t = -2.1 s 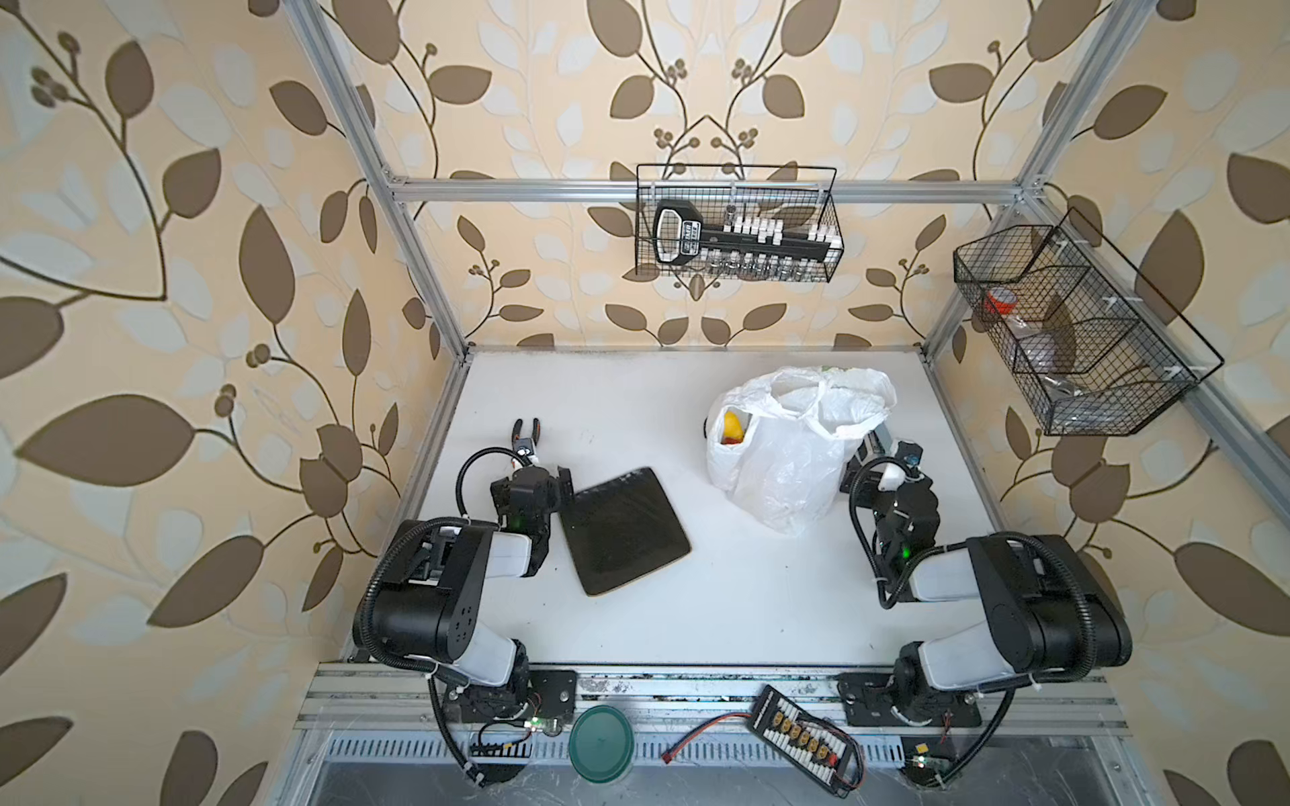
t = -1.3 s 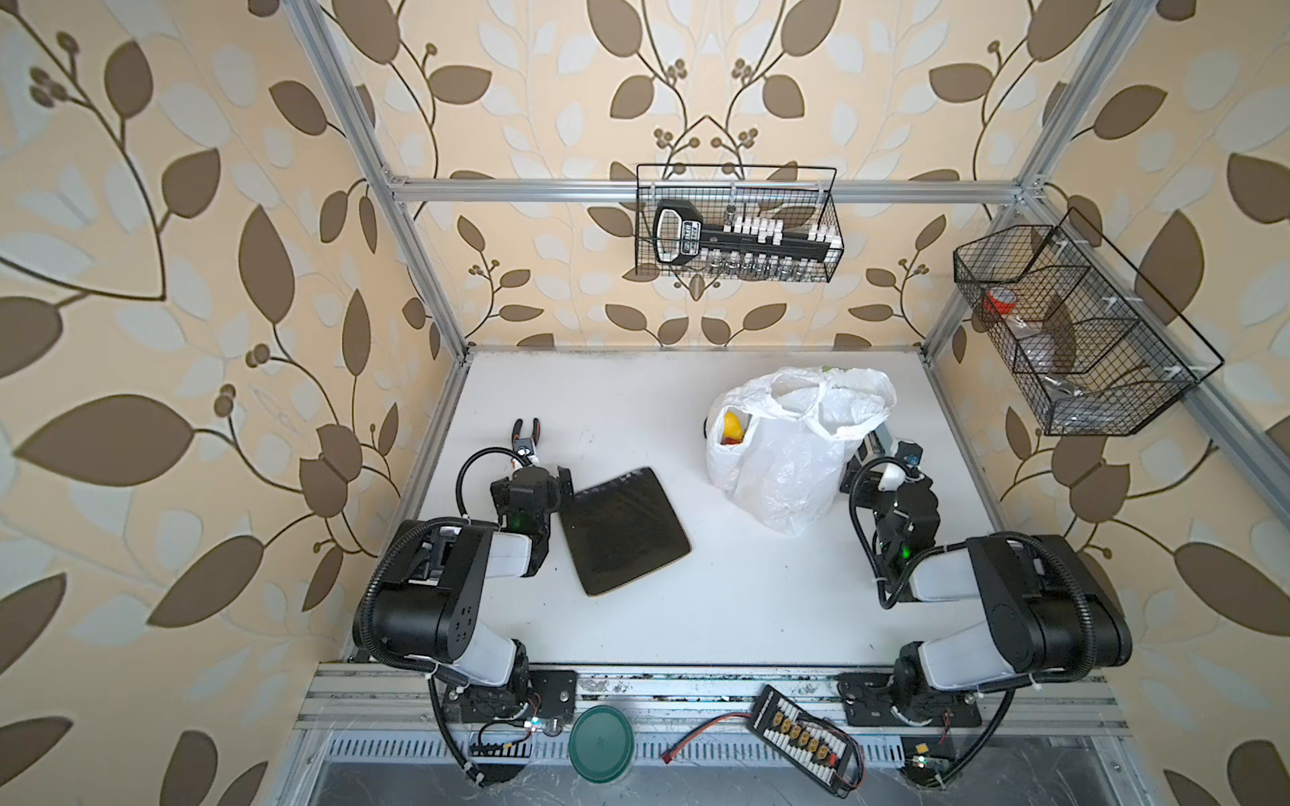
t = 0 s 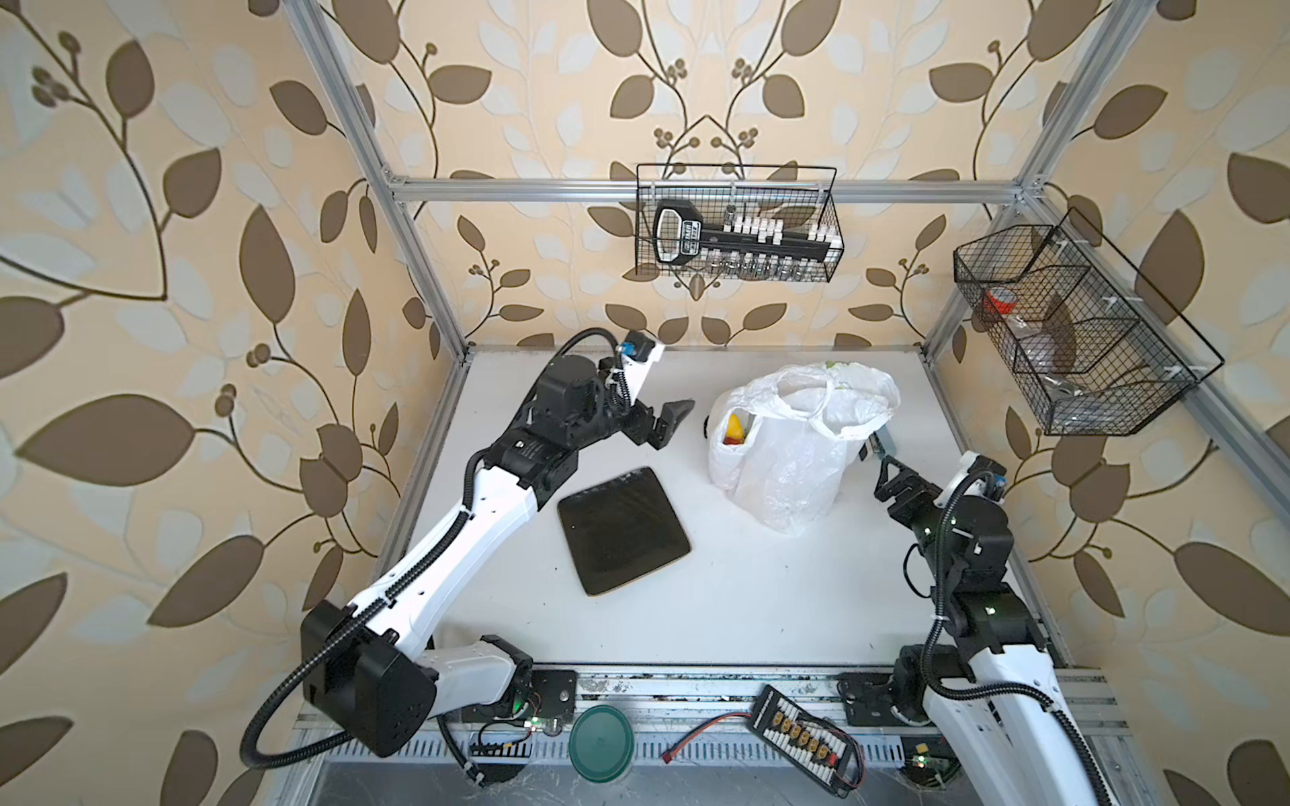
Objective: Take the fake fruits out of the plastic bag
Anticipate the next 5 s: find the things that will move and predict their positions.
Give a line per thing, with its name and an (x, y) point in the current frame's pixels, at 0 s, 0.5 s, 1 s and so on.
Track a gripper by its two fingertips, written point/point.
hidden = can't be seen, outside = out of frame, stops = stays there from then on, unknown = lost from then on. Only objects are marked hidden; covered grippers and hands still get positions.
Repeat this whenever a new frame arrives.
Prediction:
white plastic bag: (798, 437) (798, 437) (800, 437) (804, 437) (803, 436) (802, 431) (809, 401) (814, 409) (816, 444) (826, 447) (827, 448)
red fake strawberry: hidden hidden hidden hidden hidden (732, 447) hidden hidden (781, 454) stops
yellow fake lemon with leaves: (734, 427) hidden (736, 429) (741, 427) (741, 428) (736, 433) hidden (776, 409) (764, 427) stops
left gripper: (649, 383)/(693, 403) (776, 405)/(804, 433) (803, 395)/(824, 418) (818, 393)/(823, 398) (811, 391)/(815, 395) (800, 362)/(804, 366) (769, 301)/(773, 305) (743, 366)/(747, 370) (733, 392)/(737, 398) stops
right gripper: (885, 457)/(903, 469) (875, 476)/(889, 478) (875, 477)/(889, 478) (890, 487)/(898, 461) (893, 450)/(894, 418) (874, 410)/(871, 389) (890, 347)/(892, 339) (876, 418)/(878, 412) (890, 504)/(894, 497) (923, 468)/(935, 454) (868, 407)/(905, 402)

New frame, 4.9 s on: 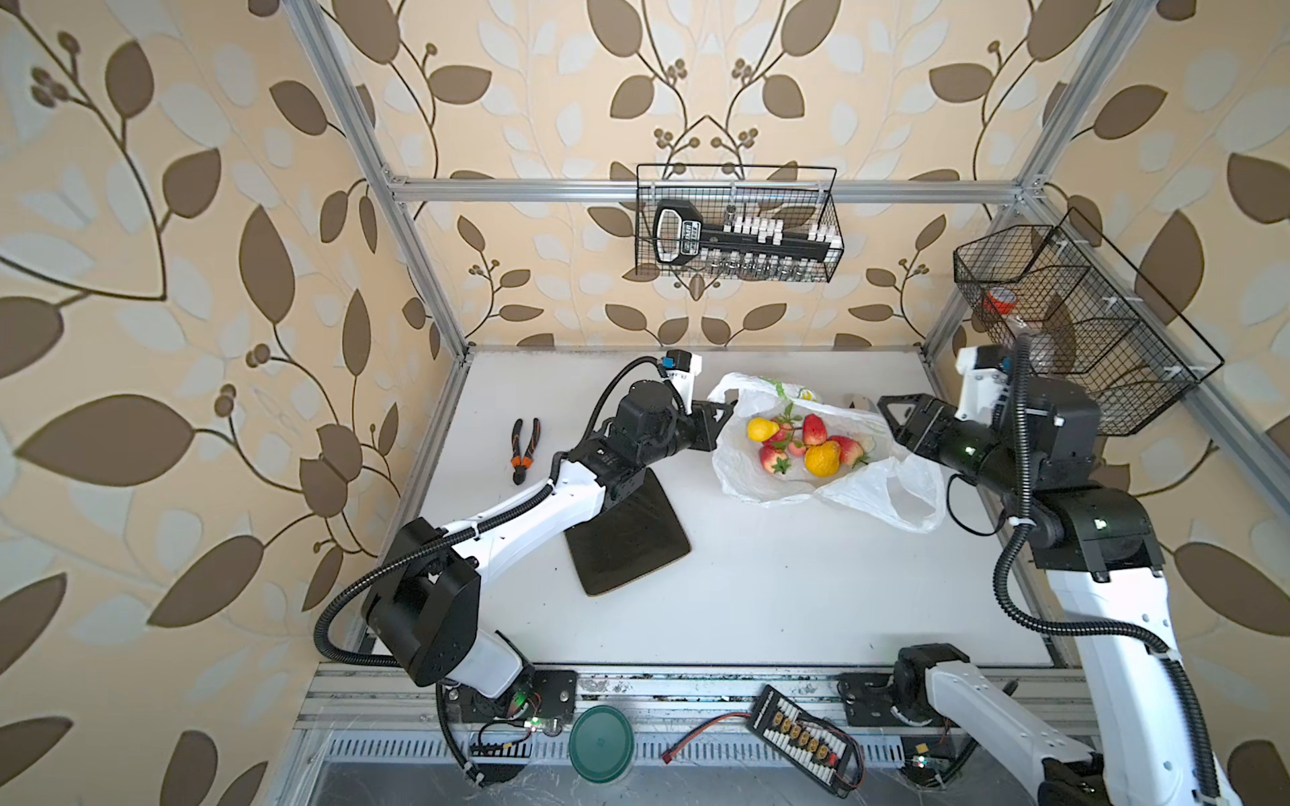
white plastic bag: (826, 447) (829, 450) (828, 463) (818, 480) (807, 483) (802, 480) stops
red fake strawberry: (774, 459) hidden hidden (762, 479) (758, 488) (756, 493) (755, 490) (758, 486) (739, 503) (682, 543) (653, 544)
yellow fake lemon with leaves: (762, 429) (760, 432) (755, 444) (748, 457) (745, 468) (738, 472) stops
red fake strawberry: (780, 437) hidden hidden hidden (763, 460) stops
small pink fake peach: (796, 447) hidden hidden hidden hidden hidden hidden hidden hidden (776, 472) (776, 472)
red fake strawberry: (812, 429) (812, 429) (812, 433) hidden hidden hidden hidden hidden (782, 451) stops
red and yellow fake fruit: (846, 451) (846, 451) (838, 461) (832, 469) (830, 465) (824, 461) (822, 461) (826, 461) hidden (820, 461) (820, 461)
left gripper: (732, 401)/(734, 407) (733, 404)/(735, 410) (730, 405)/(732, 411) (730, 434)/(732, 440) (732, 466)/(734, 472) (727, 462)/(729, 468) (717, 459)/(719, 465) (703, 457)/(705, 463) (699, 444)/(701, 450) (687, 429)/(689, 435) (684, 427)/(686, 433)
right gripper: (881, 401)/(919, 397) (783, 448)/(816, 436) (760, 477)/(788, 461) (764, 492)/(785, 471) (755, 492)/(774, 474) (744, 494)/(766, 480) (741, 493)/(762, 479) (747, 490)/(762, 474) (738, 518)/(750, 492) (675, 559)/(694, 533) (648, 560)/(663, 534)

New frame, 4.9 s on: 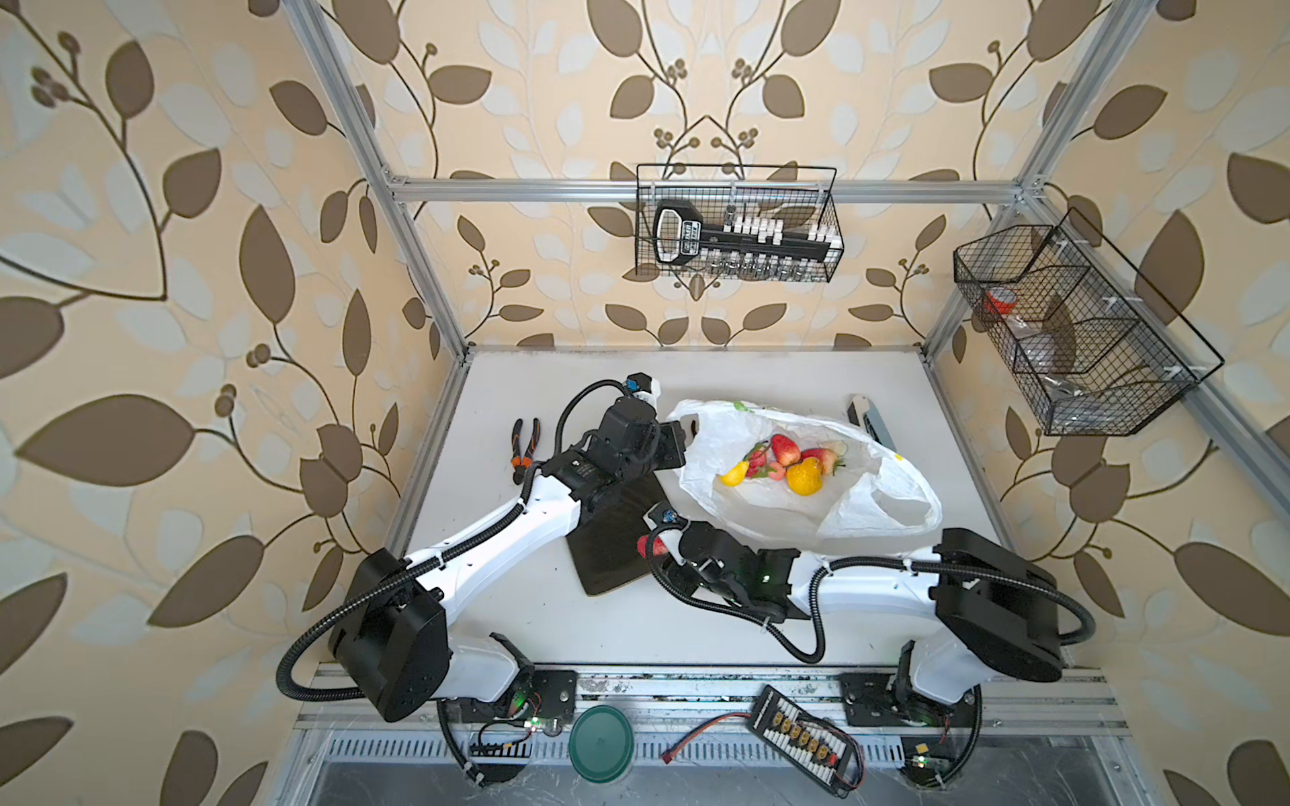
yellow fake lemon with leaves: (736, 474) (736, 474) (736, 474) (734, 474) (734, 474) (732, 477) (732, 479) hidden hidden (754, 484) (760, 504)
right gripper: (651, 562)/(665, 536) (640, 555)/(656, 530) (633, 556)/(659, 521) (688, 545)/(687, 513) (728, 515)/(730, 483) (725, 488)/(746, 463) (724, 478)/(748, 463) (720, 478)/(742, 463) (726, 480)/(746, 465) (743, 495)/(750, 473) (754, 518)/(752, 494)

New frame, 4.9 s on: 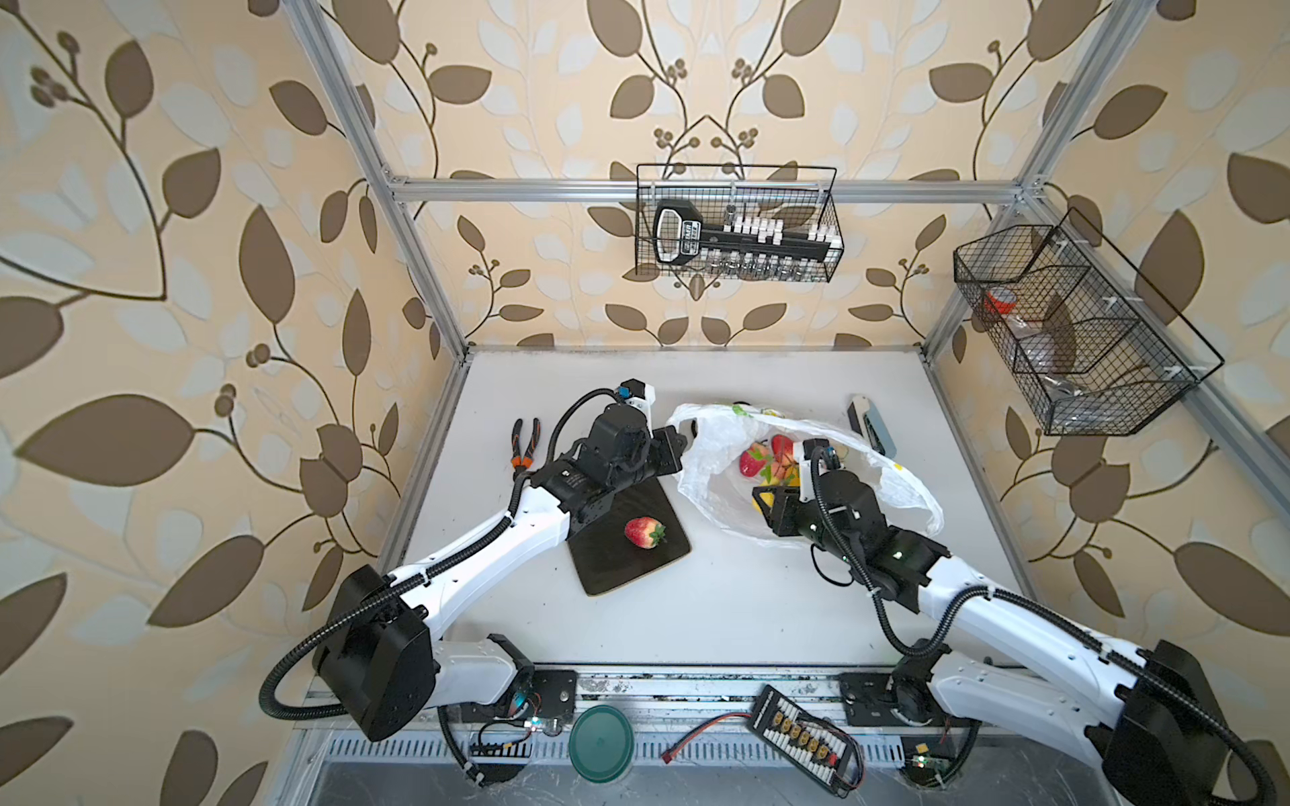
white plastic bag: (802, 472) (797, 473) (793, 478) (786, 483) stops
yellow fake lemon with leaves: (770, 498) (722, 530) (663, 551) (618, 558) (606, 553) (609, 547) (614, 539) stops
left gripper: (685, 433)/(687, 439) (684, 435)/(686, 441) (678, 432)/(680, 438) (670, 428)/(672, 434) (663, 428)/(665, 434) (659, 429)/(661, 435) (659, 429)/(661, 435) (659, 429)/(661, 435) (664, 430)/(666, 436) (672, 433)/(674, 439) (682, 442)/(684, 448)
right gripper: (764, 512)/(758, 488) (713, 545)/(729, 521) (656, 566)/(675, 542) (614, 573)/(631, 549) (602, 569)/(618, 544) (597, 576)/(619, 540) (613, 588)/(637, 551) (686, 564)/(686, 530) (724, 527)/(718, 493) (722, 488)/(734, 456) (728, 464)/(753, 442)

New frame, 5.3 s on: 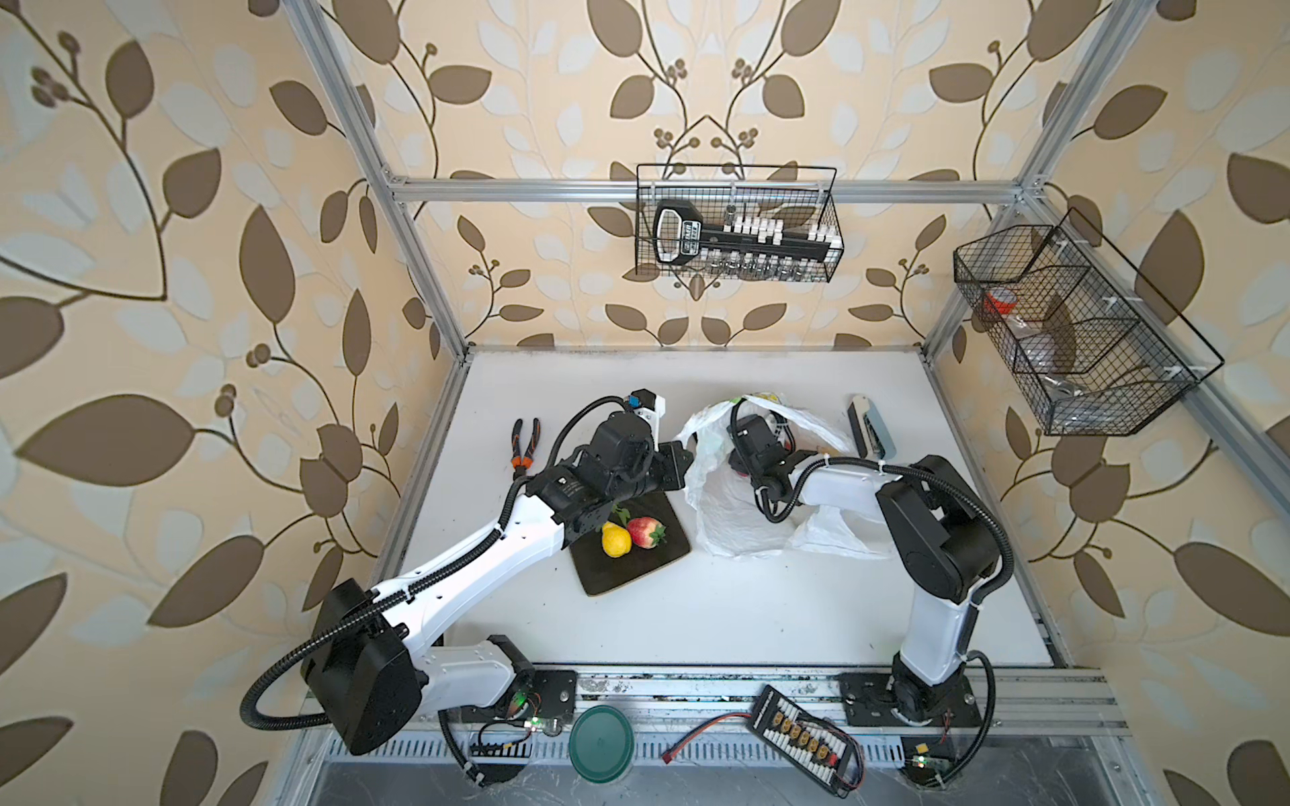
red fake strawberry: hidden hidden hidden hidden (744, 510) (734, 526) (676, 569) (627, 580) (597, 570) stops
left gripper: (689, 449)/(691, 455) (693, 453)/(695, 459) (692, 452)/(694, 458) (687, 447)/(689, 453) (683, 443)/(685, 449) (671, 435)/(673, 441) stops
right gripper: (734, 455)/(762, 437) (734, 453)/(760, 437) (734, 460)/(754, 444) (734, 483)/(745, 461) (737, 512)/(737, 490) (725, 542)/(729, 520) (662, 582)/(683, 558) (616, 594)/(635, 569) (584, 582)/(605, 560) (589, 595)/(618, 562) (623, 606)/(643, 574)

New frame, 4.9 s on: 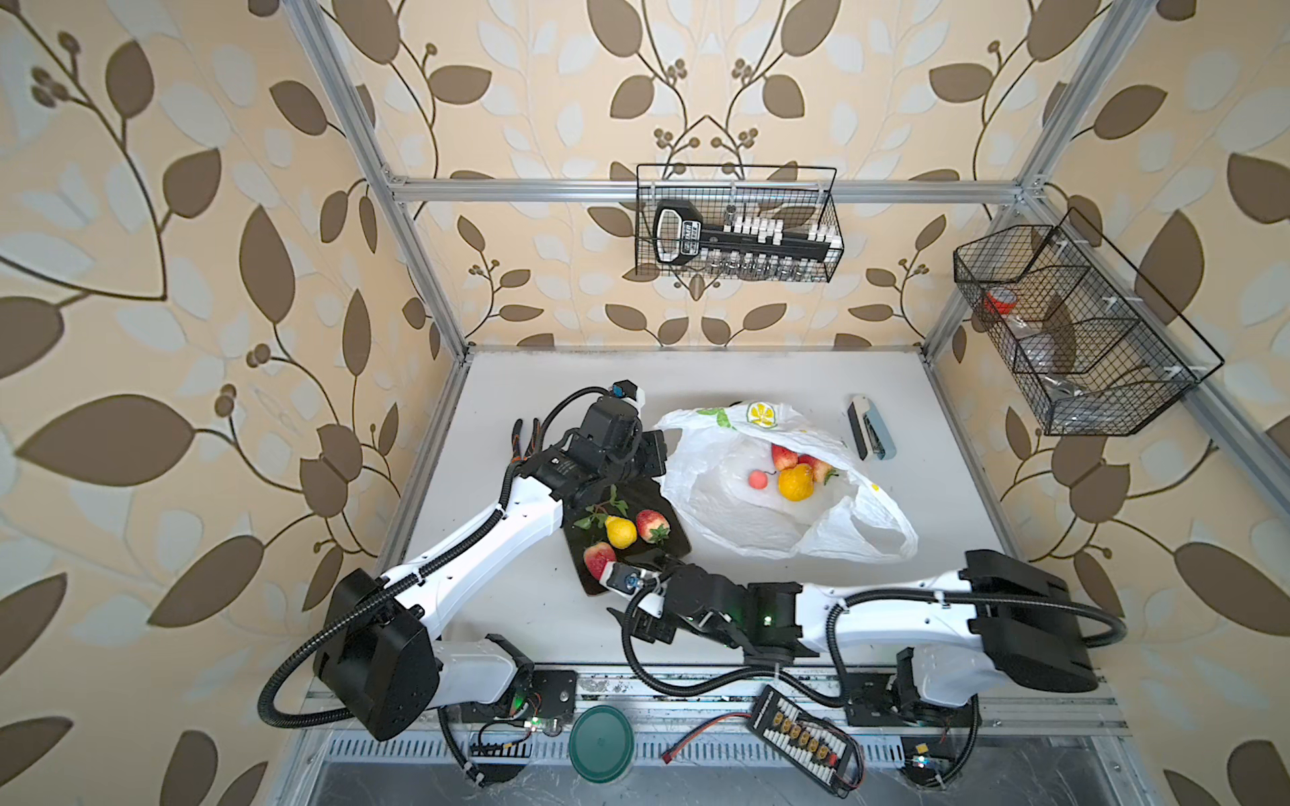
small pink fake peach: (758, 480) (758, 480) hidden hidden hidden hidden hidden hidden hidden (692, 585) (651, 581)
right gripper: (611, 613)/(635, 580) (703, 565)/(692, 532) (721, 522)/(716, 488) (716, 487)/(733, 460) (721, 478)/(741, 458) (723, 475)/(739, 460) (731, 495)/(741, 482) (732, 527)/(736, 511) (717, 555)/(721, 540) (678, 592)/(698, 577) (642, 589)/(657, 573)

